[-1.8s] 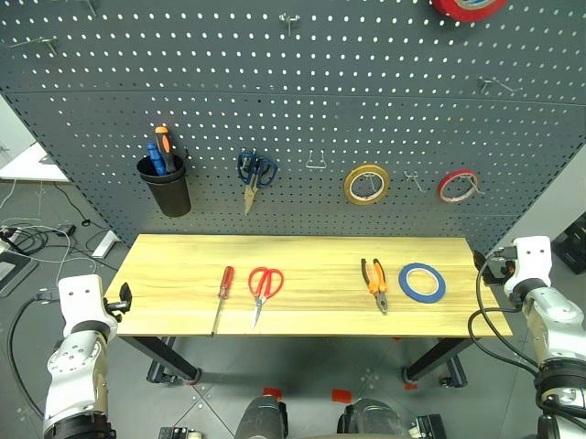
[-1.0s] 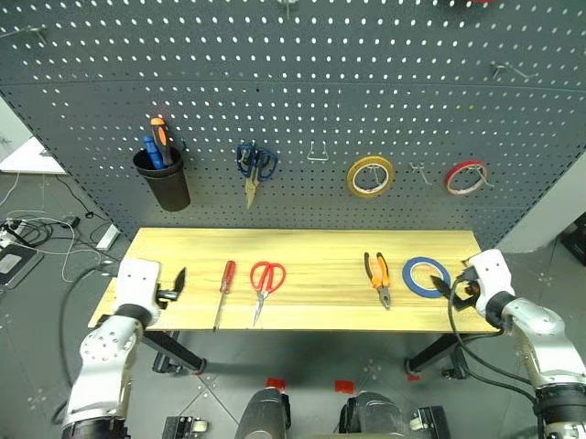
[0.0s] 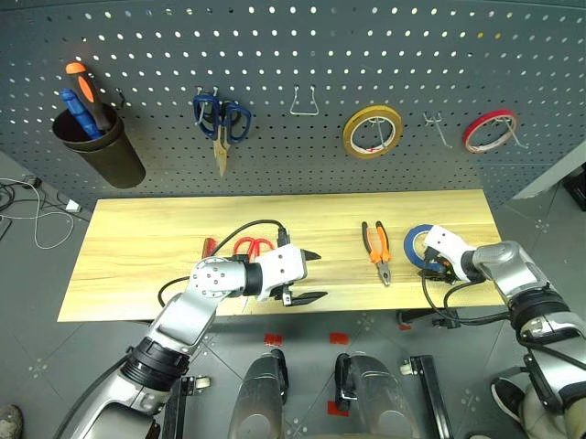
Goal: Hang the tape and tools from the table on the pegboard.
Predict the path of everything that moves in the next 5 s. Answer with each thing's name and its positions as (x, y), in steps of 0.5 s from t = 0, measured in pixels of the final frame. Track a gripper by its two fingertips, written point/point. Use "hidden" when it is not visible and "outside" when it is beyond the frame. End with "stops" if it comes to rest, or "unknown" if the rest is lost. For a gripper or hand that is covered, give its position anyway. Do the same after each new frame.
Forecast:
blue tape roll: (428, 247) (438, 249) (447, 171) (437, 142) (420, 140) (413, 140) (416, 141) (427, 141) (435, 141) stops
orange-handled pliers: (378, 252) (382, 253) (379, 252) (375, 250) (373, 250) (372, 249) (360, 233) (304, 129) (276, 42) (291, 39) (311, 69)
left gripper: (329, 293)/(321, 257) (345, 269)/(331, 238) (358, 226)/(338, 197) (318, 250)/(303, 219) (284, 289)/(276, 256) (285, 293)/(278, 260) (279, 268)/(263, 241) (262, 223)/(237, 200) (257, 188)/(228, 167) (265, 181)/(233, 161) (273, 203)/(237, 185)
right gripper: (418, 273)/(428, 259) (420, 272)/(429, 264) (420, 197)/(431, 189) (393, 219)/(415, 203) (368, 256)/(398, 242) (366, 256)/(386, 249) (357, 242)/(370, 238) (303, 158)/(317, 154) (272, 81)/(287, 76) (289, 75)/(305, 70) (303, 103)/(335, 97)

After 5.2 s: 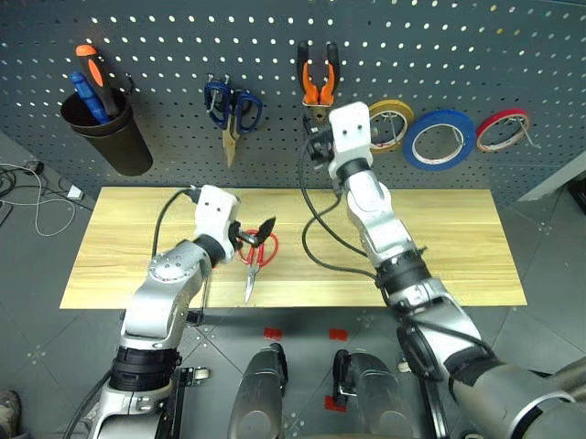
orange-handled pliers: (318, 83) (311, 83) (312, 83) (317, 85) (319, 87) (311, 85) (310, 85) (307, 85) (305, 85) (307, 85) (310, 86)
red-handled scissors: (255, 258) (254, 259) (254, 259) (255, 258) (250, 256) (244, 245) (201, 154) (218, 138) (213, 136) (216, 136) (221, 134)
red-handled screwdriver: (210, 264) (207, 265) (207, 265) (210, 264) (213, 264) (208, 266) (207, 267) (206, 268) (204, 269) (204, 268) (186, 245)
left gripper: (276, 217)/(238, 199) (283, 273)/(236, 266) (271, 273)/(229, 270) (253, 273)/(240, 271) (246, 270)/(239, 269) (240, 259)/(233, 258) (199, 178)/(191, 177) (219, 177)/(203, 176) (231, 239)/(185, 237) (222, 260)/(186, 258) (192, 236)/(180, 235)
right gripper: (305, 116)/(348, 110) (290, 242)/(318, 217) (287, 265)/(310, 232) (287, 280)/(306, 245) (292, 287)/(309, 252) (296, 245)/(321, 205) (300, 219)/(332, 178) (295, 219)/(326, 179) (288, 255)/(313, 217) (283, 286)/(301, 243) (285, 277)/(303, 233)

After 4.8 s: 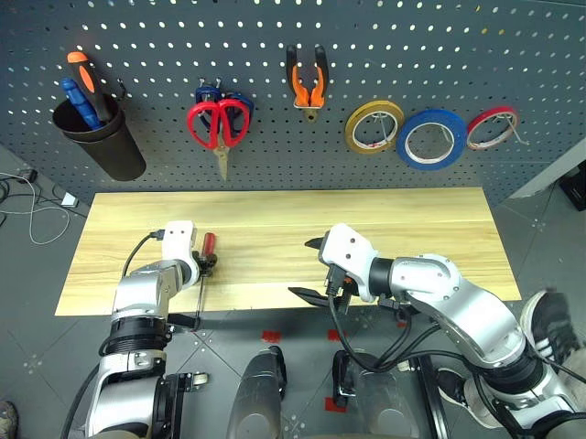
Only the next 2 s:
orange-handled pliers: (308, 85) (314, 86) (318, 89) stops
red-handled scissors: (219, 134) (224, 134) (228, 135) stops
red-handled screwdriver: (205, 268) (157, 210) (86, 94) (65, 50) (109, 110)
left gripper: (211, 257)/(199, 256) (163, 205)/(152, 204) (97, 83)/(83, 84) (71, 24)/(39, 22) (88, 32)/(31, 29)
right gripper: (287, 288)/(304, 243) (280, 261)/(302, 218) (262, 238)/(288, 194) (251, 232)/(277, 187) (251, 233)/(277, 188)

